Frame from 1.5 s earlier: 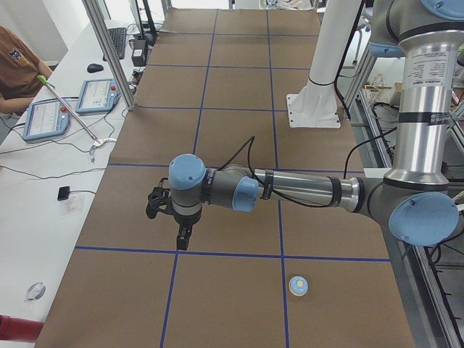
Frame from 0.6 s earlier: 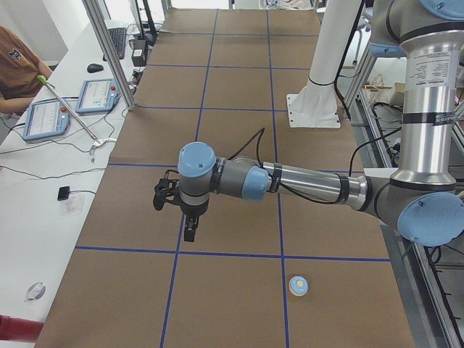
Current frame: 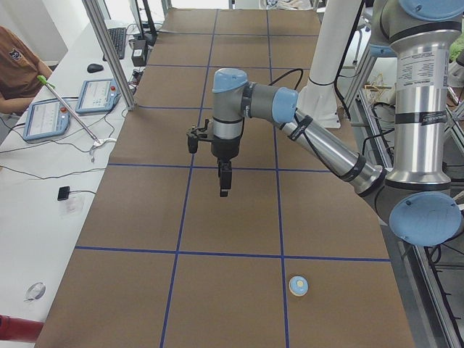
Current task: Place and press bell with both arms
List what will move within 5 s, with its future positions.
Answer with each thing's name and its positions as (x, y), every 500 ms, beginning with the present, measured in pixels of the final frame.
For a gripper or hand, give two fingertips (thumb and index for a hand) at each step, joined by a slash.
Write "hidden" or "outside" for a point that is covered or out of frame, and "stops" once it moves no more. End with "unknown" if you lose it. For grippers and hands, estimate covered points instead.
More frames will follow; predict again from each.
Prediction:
robot's left gripper: (223, 197)/(221, 179) (258, 178)/(244, 168) (292, 188)/(270, 187) (311, 214)/(287, 219) (318, 258)/(293, 261) (321, 270)/(295, 273) (316, 274)/(291, 276) (312, 277)/(287, 279) (311, 282)/(286, 284) (309, 285)/(285, 287) (308, 290)/(286, 292)

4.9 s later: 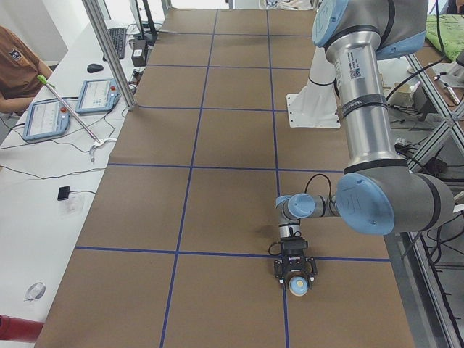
small blue bell: (298, 286) (297, 284) (297, 282) (276, 256) (235, 205) (195, 155) (189, 116) (196, 101) (201, 100) (204, 103) (206, 106)
robot's left gripper: (309, 289)/(286, 291) (306, 293)/(289, 294) (309, 293)/(292, 293) (286, 279)/(268, 278) (218, 233)/(205, 228) (180, 165)/(175, 157) (183, 119)/(183, 110) (191, 102)/(193, 94) (195, 106)/(197, 99) (199, 108)/(201, 101) (201, 109)/(203, 101)

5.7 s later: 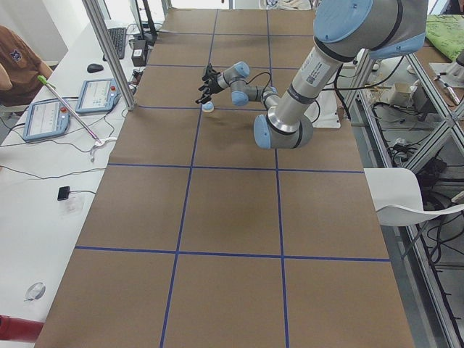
person's hand: outside outside outside outside outside (32, 67)/(37, 72) (36, 91)/(39, 94) outside outside outside outside
robot's left gripper: (196, 102)/(199, 91) (171, 118)/(175, 107) (157, 155)/(164, 142) (163, 182)/(172, 167) (169, 192)/(179, 177) stops
robot's right gripper: (222, 4)/(221, 0) (208, 16)/(208, 11) (197, 39)/(199, 33) (190, 65)/(193, 59) (194, 81)/(195, 80) (199, 93)/(199, 93) (202, 97)/(202, 97) (204, 99)/(204, 99) (205, 100)/(205, 100) stops

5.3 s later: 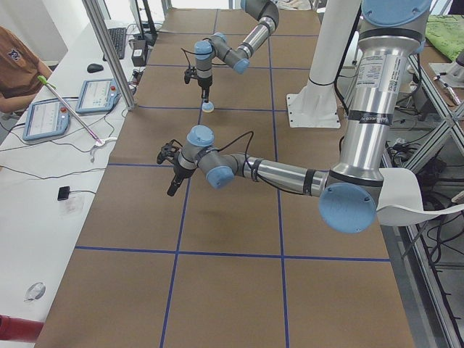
robot's left gripper: (170, 194)/(179, 179) (170, 194)/(179, 179) (174, 202)/(183, 186) (174, 231)/(186, 212) (204, 243)/(214, 221) (220, 243)/(228, 218) (222, 247)/(229, 222) stops
robot's right gripper: (206, 102)/(206, 102) (200, 94)/(201, 92) (200, 63)/(201, 56) (209, 30)/(206, 21) (222, 17)/(218, 9) (226, 10)/(224, 3) (237, 7)/(237, 2) stops

